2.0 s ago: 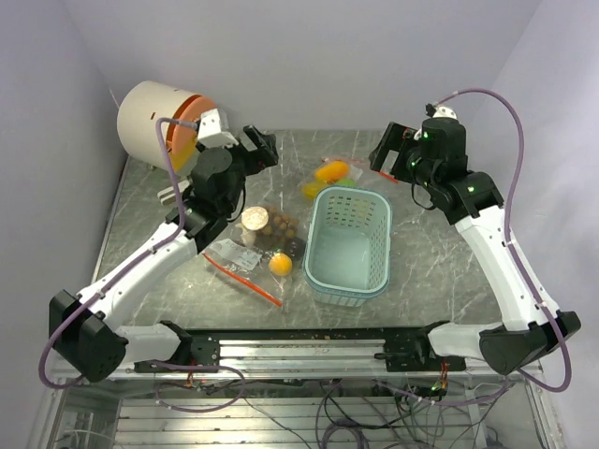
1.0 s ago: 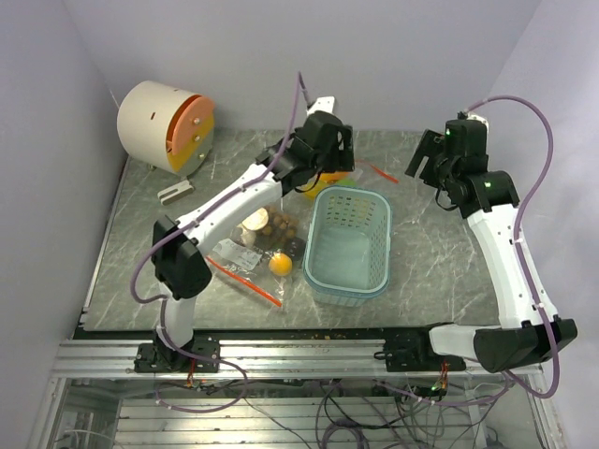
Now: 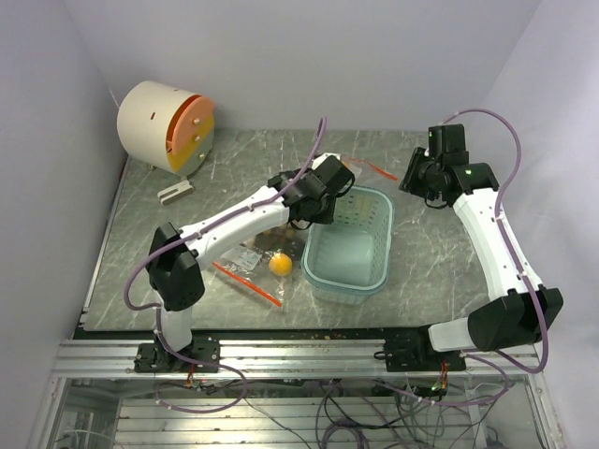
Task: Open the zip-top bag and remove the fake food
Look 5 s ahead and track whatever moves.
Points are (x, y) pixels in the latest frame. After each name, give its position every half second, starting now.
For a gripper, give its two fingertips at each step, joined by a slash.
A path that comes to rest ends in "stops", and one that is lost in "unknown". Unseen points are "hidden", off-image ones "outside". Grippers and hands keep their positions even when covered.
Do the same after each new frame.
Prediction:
teal plastic basket: (347, 245) (346, 246) (345, 245) (353, 228) (363, 221) (376, 225) (390, 230) (401, 228) (419, 206) (434, 179) (437, 172)
zip-top bag with yellow and green fake fruit: (343, 185) (343, 185) (343, 185) (348, 178) (345, 173) stops
robot's left gripper: (318, 218)/(329, 219) (329, 220)/(340, 222) (325, 190)/(349, 190) (297, 193)/(322, 193) (299, 214)/(309, 214) (336, 227)/(348, 228) (290, 222)/(312, 220) (282, 206)/(304, 203) stops
robot's right gripper: (402, 187)/(411, 190) (398, 194)/(410, 198) (385, 213)/(401, 219) (396, 203)/(399, 203) (390, 174)/(420, 181) (367, 175)/(383, 179) (346, 196)/(366, 199) (360, 204)/(361, 204) (384, 185)/(385, 184) (395, 157)/(396, 157) (394, 151)/(408, 151)

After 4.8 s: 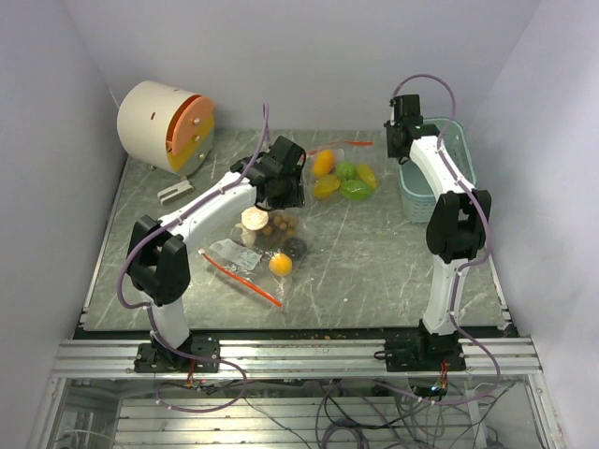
zip-top bag with fake orange, mushroom and brown fruit: (260, 252) (260, 252) (260, 252) (260, 252) (260, 252) (260, 252) (271, 235) (276, 227) stops
robot's left gripper: (284, 206)/(303, 205) (281, 201)/(302, 198) (260, 191)/(278, 185) (232, 199)/(252, 191) (251, 219)/(281, 215) (236, 243)/(268, 239) (259, 226)/(285, 224) (224, 200)/(250, 190) (230, 239)/(250, 223) (234, 236)/(250, 219) (231, 236)/(248, 219)
robot's right gripper: (394, 153)/(399, 153) (393, 137)/(418, 140) (334, 149)/(361, 145) (319, 176)/(337, 173) (323, 169)/(324, 169) (321, 174)/(332, 173) (317, 184)/(328, 183) (298, 189)/(316, 184) (287, 190)/(305, 184) (293, 189)/(311, 183) (293, 190)/(311, 184)

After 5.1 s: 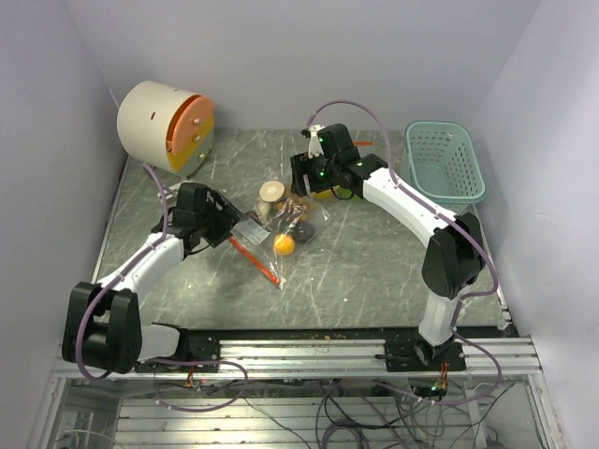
zip-top bag with fake orange, mushroom and brown fruit: (275, 227) (275, 227) (277, 225) (277, 211) (275, 192) (285, 184) (298, 173) (301, 166) (294, 166) stops
robot's left gripper: (230, 234)/(246, 216) (227, 247)/(243, 231) (243, 233)/(244, 232) (242, 185)/(242, 185) (249, 172)/(250, 171) (259, 170)/(259, 169) (243, 154)/(260, 133) (249, 125)/(265, 121) (256, 107)/(261, 115) (280, 111)/(273, 120) (288, 128)/(287, 128)
robot's right gripper: (292, 190)/(311, 184) (291, 190)/(309, 184) (291, 191)/(310, 185) (275, 198)/(294, 186) (258, 196)/(275, 183) (259, 189)/(262, 186) (293, 162)/(293, 162) (295, 149)/(295, 149) (291, 142)/(291, 142) (290, 150)/(290, 150) (290, 150)/(290, 150)

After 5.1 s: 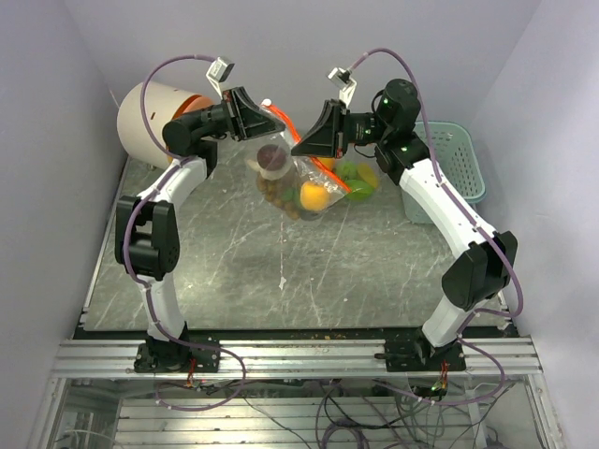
zip-top bag with fake orange, mushroom and brown fruit: (296, 168) (294, 166) (294, 179) (294, 176) (294, 174) (293, 179) (293, 178) (292, 178) (293, 176) (287, 172) (268, 158)
robot's left gripper: (286, 128)/(286, 128) (286, 135)/(286, 135) (289, 140)/(289, 140) (289, 140)/(289, 140) (289, 140)/(289, 140) (289, 141)/(289, 141) (289, 142)/(289, 142) (289, 143)/(289, 143) (289, 143)/(289, 143) (281, 136)/(281, 136) (249, 111)/(249, 111)
robot's right gripper: (291, 151)/(291, 151) (295, 131)/(297, 126) (266, 117)/(270, 111) (262, 121)/(265, 117) (262, 119)/(267, 115) (275, 111)/(283, 106) (271, 108)/(276, 103) (269, 111)/(273, 107) (266, 114)/(267, 113) (268, 116)/(268, 116) (280, 133)/(280, 133)

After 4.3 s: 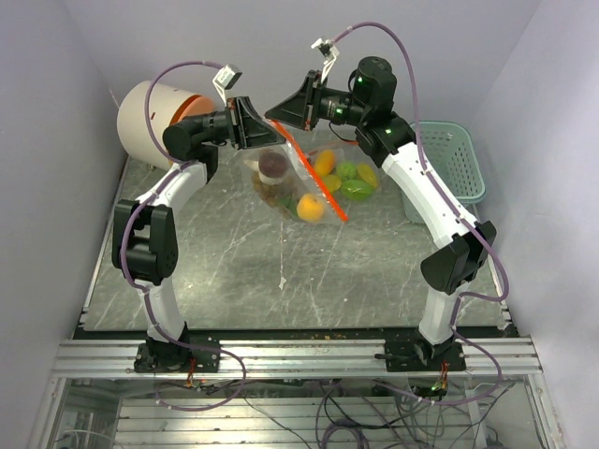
zip-top bag with fake orange, mushroom and brown fruit: (293, 177) (274, 162) (255, 148) (245, 139) (257, 149) (280, 169) (279, 166) (278, 168) (279, 180) (280, 192) (290, 202)
robot's left gripper: (287, 141)/(286, 141) (263, 121)/(263, 121) (228, 104)/(228, 104) (228, 105)/(228, 105) (251, 116)/(251, 116) (272, 129)/(272, 129) (272, 128)/(272, 128) (272, 128)/(272, 128) (272, 129)/(272, 129) (278, 143)/(275, 142) (279, 157)/(275, 151)
robot's right gripper: (267, 113)/(267, 113) (274, 127)/(274, 127) (293, 143)/(293, 143) (304, 142)/(304, 142) (296, 132)/(301, 128) (290, 133)/(295, 129) (277, 145)/(283, 140) (279, 146)/(284, 142) (276, 148)/(276, 148) (287, 165)/(287, 165) (301, 181)/(301, 181)

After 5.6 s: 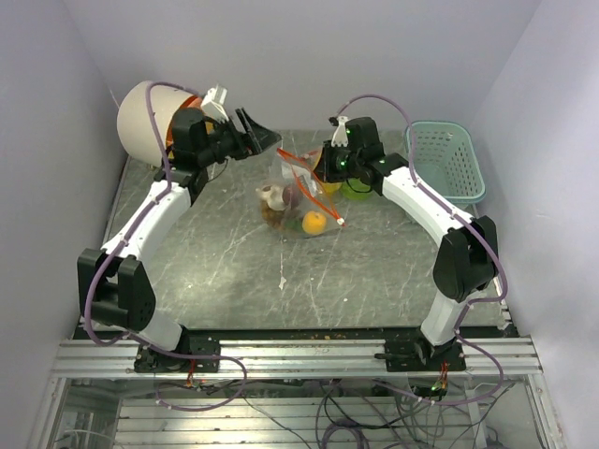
zip-top bag with fake orange, mushroom and brown fruit: (297, 195) (299, 193) (298, 191) (297, 189) (296, 187) (296, 189) (296, 189) (273, 190) (296, 198) (308, 199) (308, 200)
robot's left gripper: (264, 142)/(282, 138) (272, 185)/(292, 174) (293, 183)/(311, 174) (300, 184)/(301, 183) (294, 167)/(294, 167) (296, 173)/(296, 173) (296, 172)/(296, 172) (277, 155)/(278, 155) (292, 173)/(293, 173) (310, 180)/(310, 179) (312, 182)/(313, 182)
robot's right gripper: (311, 176)/(311, 176) (315, 174)/(315, 174) (312, 178)/(312, 178) (316, 175)/(316, 175) (316, 171)/(325, 172) (314, 160)/(329, 160) (310, 177)/(310, 177) (278, 172)/(278, 172) (322, 195)/(322, 195) (348, 193)/(355, 193) (328, 185)/(328, 185)

